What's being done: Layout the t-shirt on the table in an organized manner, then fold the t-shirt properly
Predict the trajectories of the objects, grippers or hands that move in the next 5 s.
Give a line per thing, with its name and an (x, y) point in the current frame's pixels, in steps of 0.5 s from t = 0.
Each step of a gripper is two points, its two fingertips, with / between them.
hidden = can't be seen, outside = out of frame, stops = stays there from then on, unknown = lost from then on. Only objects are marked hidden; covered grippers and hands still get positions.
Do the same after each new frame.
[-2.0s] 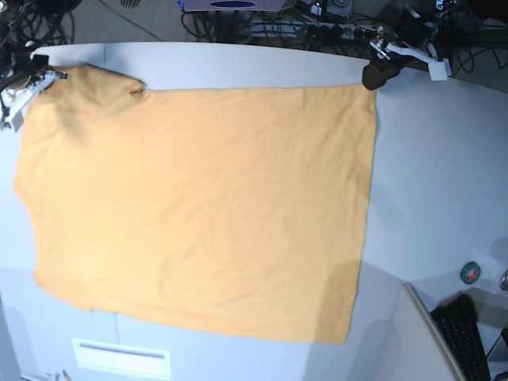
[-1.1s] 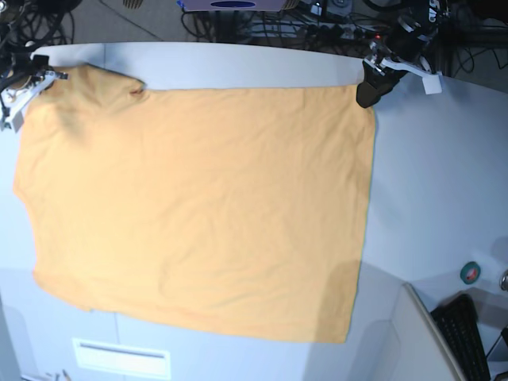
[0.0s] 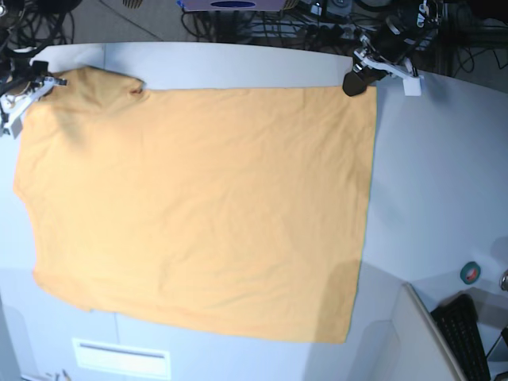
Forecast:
orange t-shirt: (198, 203) (203, 214) (209, 225) (212, 234) (211, 239) stops
robot's left gripper: (350, 90)/(350, 90) (363, 95)/(363, 95) (375, 155)/(374, 155) (355, 210)/(354, 211) (357, 223)/(356, 224) (356, 237)/(355, 237) (364, 233)/(351, 242) (404, 181)/(374, 202) (378, 164)/(352, 186) (384, 165)/(360, 190) (383, 170)/(360, 195)
robot's right gripper: (48, 94)/(47, 94) (46, 108)/(45, 107) (44, 183)/(43, 183) (55, 218)/(55, 217) (54, 236)/(53, 236) (53, 240)/(53, 239) (63, 249)/(47, 238) (25, 201)/(11, 184) (51, 160)/(45, 138) (40, 179)/(40, 156) (38, 177)/(38, 159)

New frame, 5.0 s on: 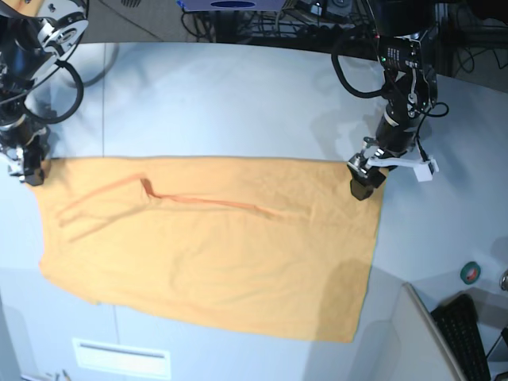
orange t-shirt: (211, 241) (212, 245) (214, 249) (212, 237) (207, 213) (202, 214) (194, 253) (186, 291) (164, 330) (102, 363) (155, 300)
robot's left gripper: (383, 170)/(360, 195) (375, 176)/(361, 192) (376, 185)/(375, 186) (383, 266)/(382, 267) (373, 190)/(373, 190) (370, 143)/(369, 143) (392, 268)/(391, 268) (375, 379)/(374, 379) outside outside (358, 342)/(357, 342)
robot's right gripper: (38, 177)/(38, 159) (40, 172)/(40, 160) (43, 161)/(43, 161) (12, 235)/(12, 234) (14, 181)/(13, 180) (21, 118)/(21, 117) outside outside outside outside outside

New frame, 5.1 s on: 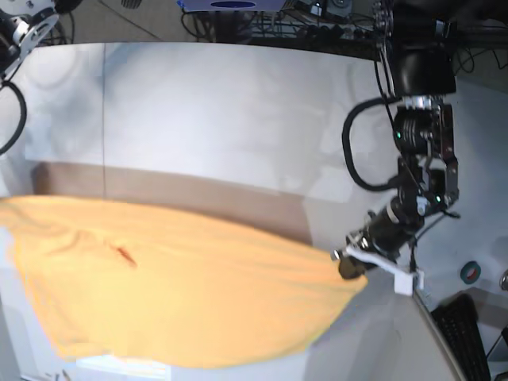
orange t-shirt: (171, 283) (185, 235) (196, 194) (200, 174) (200, 171) (200, 171) (200, 171) (200, 171) (200, 171) (202, 171) (205, 169)
robot's left gripper: (348, 283)/(347, 284) (366, 190)/(365, 191) (381, 134)/(381, 135) (391, 112)/(391, 112) (399, 102)/(381, 111) (457, 129)/(440, 143) (381, 164)/(381, 164) (417, 155)/(417, 155) stops
robot's right gripper: outside (22, 127)/(21, 126) (30, 95)/(30, 94) (38, 75)/(37, 75) (38, 78)/(31, 62) outside (33, 227)/(17, 215) (38, 209)/(22, 198) (31, 209)/(31, 209) (39, 205)/(39, 205) (40, 187)/(40, 187)

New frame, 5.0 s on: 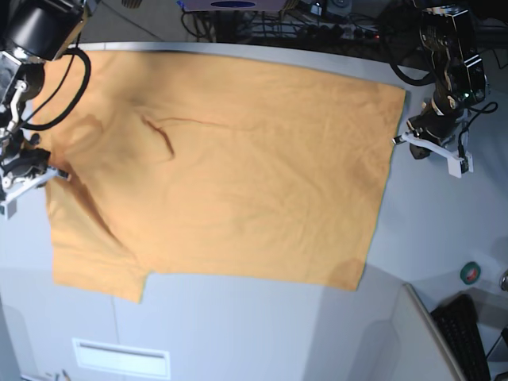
orange t-shirt: (205, 169) (206, 168) (206, 167) (206, 167) (206, 167) (206, 167) (206, 167) (206, 167) (206, 167) (206, 163) (205, 157)
robot's left gripper: (415, 156)/(415, 156) (416, 160)/(416, 160) (436, 155)/(436, 155) (449, 152)/(449, 152) (449, 152)/(449, 152) (449, 152)/(449, 152) (421, 198)/(390, 212) (384, 214)/(357, 222) (373, 211)/(372, 212) (373, 212)/(372, 213) (368, 165)/(367, 165)
robot's right gripper: (40, 187)/(40, 187) (61, 168)/(45, 161) (67, 215)/(48, 200) (72, 209)/(62, 201) (66, 209)/(56, 200) (63, 205)/(62, 204) stops

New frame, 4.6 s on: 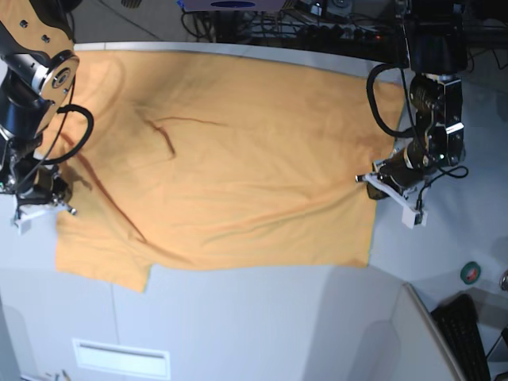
robot's left gripper: (372, 198)/(371, 198) (368, 163)/(367, 163) (389, 150)/(371, 150) (429, 197)/(404, 203) (398, 224)/(372, 228) (387, 224)/(361, 229) (377, 224)/(365, 226) (370, 224)/(369, 224) (363, 249)/(362, 249) (365, 263)/(363, 263) (364, 284)/(363, 284)
robot's right gripper: (63, 205)/(62, 204) (63, 205)/(62, 204) (63, 205)/(63, 204) (62, 210)/(61, 209) (63, 208)/(62, 208) (63, 208)/(63, 208) (63, 208)/(62, 208) (63, 208)/(63, 208) (62, 232)/(62, 231) (46, 256)/(45, 256) (45, 262)/(44, 262)

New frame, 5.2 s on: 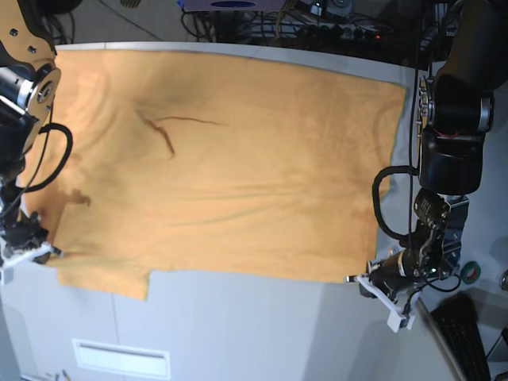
orange t-shirt: (206, 167) (205, 162) (204, 157) (204, 155) (203, 154) (203, 147) (204, 141) (205, 134) (205, 127) (205, 122) (205, 120)
robot's left gripper: (364, 291)/(363, 291) (373, 297)/(372, 297) (365, 242)/(364, 242) (382, 245)/(381, 245) (382, 246)/(381, 246) (384, 226)/(382, 226) (394, 232)/(393, 232) (391, 210)/(390, 210) (395, 189)/(393, 189) (394, 180)/(393, 179) (394, 179)/(393, 179)
robot's right gripper: (41, 265)/(40, 264) (43, 252)/(42, 252) (45, 231)/(44, 230) (39, 253)/(38, 252) (61, 230)/(60, 230) (46, 227)/(45, 227) (42, 203)/(40, 203) (26, 188)/(25, 187) (36, 153)/(35, 153) (37, 141)/(36, 141) (40, 128)/(39, 128)

